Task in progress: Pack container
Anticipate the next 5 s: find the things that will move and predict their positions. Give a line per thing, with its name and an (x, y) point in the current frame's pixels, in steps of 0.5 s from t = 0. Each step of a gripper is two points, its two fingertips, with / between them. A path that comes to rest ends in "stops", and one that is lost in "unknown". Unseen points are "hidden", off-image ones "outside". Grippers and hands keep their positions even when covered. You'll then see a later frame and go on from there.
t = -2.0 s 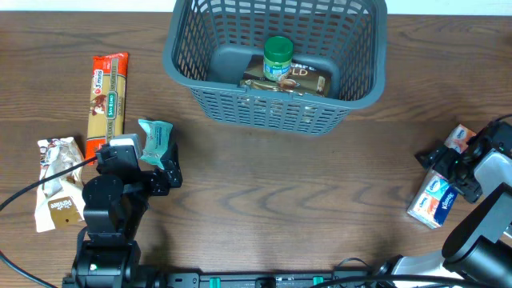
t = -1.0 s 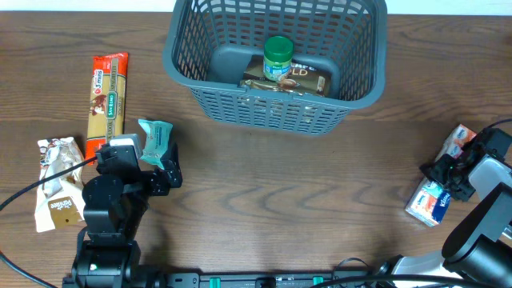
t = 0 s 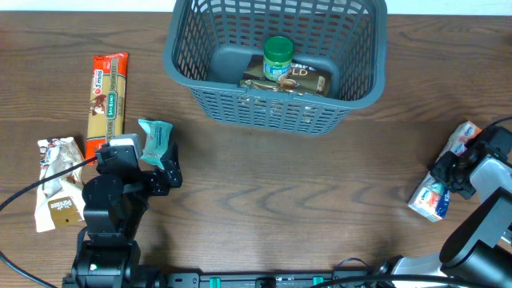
Kleenex tissue multipack: (446, 171) (445, 127) (456, 48) (339, 34) (286, 35) (294, 38) (297, 48) (290, 62) stops
green-lidded jar: (278, 58) (278, 58) (278, 58) (278, 58) (277, 58) (284, 52) (291, 47) stops
robot's left gripper: (130, 145)/(174, 143) (130, 145)/(174, 143) (130, 145)/(174, 143) (130, 145)/(174, 143) (131, 145)/(174, 143) (130, 145)/(174, 143) (130, 145)/(174, 143) (131, 145)/(174, 143) (110, 155)/(158, 149) (87, 127)/(140, 123) (111, 103)/(157, 111)
robot's right gripper: (444, 177)/(445, 178) (442, 131)/(444, 132) (453, 23)/(455, 23) (326, 8)/(327, 7) (288, 47)/(288, 46) (307, 38)/(308, 37) (300, 51)/(306, 39) (293, 63)/(315, 31) outside (458, 56)/(497, 82) (417, 101)/(450, 123)

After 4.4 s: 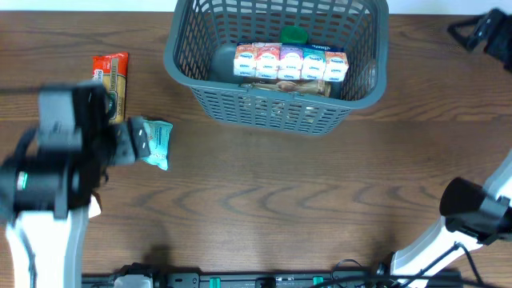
small teal packet: (155, 143) (155, 143) (155, 143) (155, 143) (155, 143) (156, 144) (158, 147) (136, 104) (175, 23) (243, 19) (245, 54)
robot's left gripper: (82, 136)/(136, 129) (107, 109)/(154, 115) (125, 125)/(165, 133) (136, 141)/(172, 148) (143, 144)/(173, 150) (147, 144)/(169, 148) (157, 148)/(159, 149) (133, 114)/(135, 114) (152, 25)/(155, 27) (235, 20)/(236, 23) (231, 64)/(232, 67)
robot's right gripper: (466, 41)/(508, 67) (422, 97)/(455, 120) (415, 102)/(449, 122) (415, 102)/(449, 121) (415, 102)/(449, 121) (415, 103)/(449, 122) (414, 103)/(449, 122) (414, 103)/(449, 122) (414, 103)/(449, 122) (413, 106)/(448, 124) (413, 107)/(448, 126)

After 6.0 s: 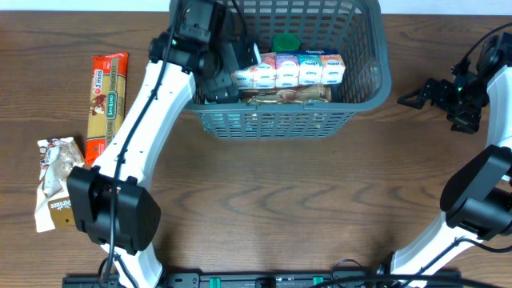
small teal packet: (219, 90) (215, 98) stops
orange spaghetti packet: (106, 108) (106, 108) (106, 108) (106, 108) (106, 108) (106, 108) (109, 103) (112, 97) (133, 62) (166, 8) (288, 6)
robot's left gripper: (214, 40)/(227, 81) outside (29, 52)/(80, 47) (75, 81)/(114, 85) (88, 101)/(123, 105) (92, 106)/(125, 109) (102, 106)/(116, 108) (109, 104)/(113, 104) (75, 30)/(81, 31) outside (279, 7)/(279, 12)

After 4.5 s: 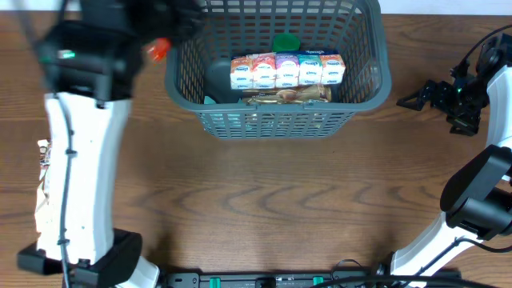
orange spaghetti packet: (166, 8) (288, 6) (273, 34) (260, 58) stops
robot's left gripper: outside (279, 7)/(279, 12) (257, 43)/(258, 47) (248, 10)/(259, 50) outside/(165, 10) outside/(45, 100) (21, 179)/(71, 159) (37, 177)/(82, 170) (43, 185)/(84, 181) (47, 181)/(86, 178) (48, 173)/(83, 171)

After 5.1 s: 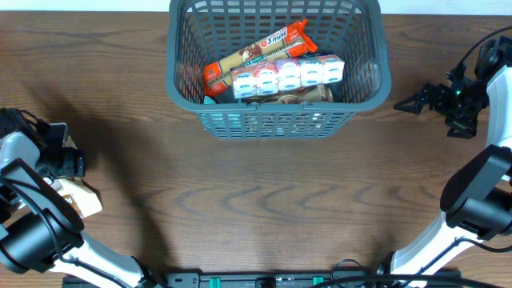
cream and brown pouch: (66, 182) (71, 174) (74, 175) (82, 152) (111, 82) (188, 26) (240, 32) (247, 49) (242, 55) (238, 61) (238, 61)
robot's left gripper: (48, 172)/(83, 170) (61, 168)/(69, 168) (61, 167)/(65, 167) (78, 150)/(81, 150) (110, 47)/(115, 48) outside (255, 12)/(256, 16) (250, 41)/(253, 58) (234, 24)/(248, 63) outside/(181, 22) (72, 78)/(127, 80)
robot's right gripper: (409, 113)/(443, 132) (409, 114)/(443, 133) (408, 115)/(443, 133) (408, 115)/(443, 134) (407, 119)/(442, 138) (407, 119)/(442, 137) (407, 119)/(442, 137) (407, 119)/(442, 137) (411, 106)/(446, 123) (428, 45)/(476, 51) (419, 66)/(467, 75)

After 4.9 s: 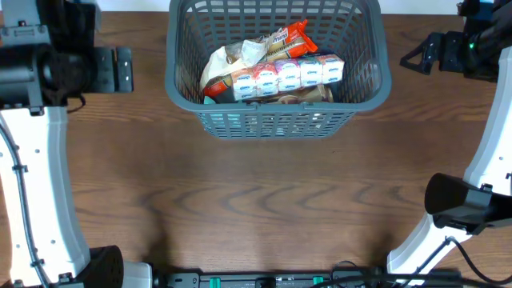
robot's left gripper: (72, 67)/(127, 70) (72, 99)/(128, 101) (101, 148)/(154, 155) (115, 169)/(163, 175) stops
robot's right gripper: (420, 64)/(468, 72) (414, 103)/(468, 111) (362, 154)/(409, 152) (354, 181)/(398, 181) (351, 182)/(396, 182) (366, 184)/(413, 184) (378, 158)/(428, 164) (373, 159)/(418, 162) (364, 153)/(407, 153) (349, 163)/(390, 159) (348, 163)/(390, 159)

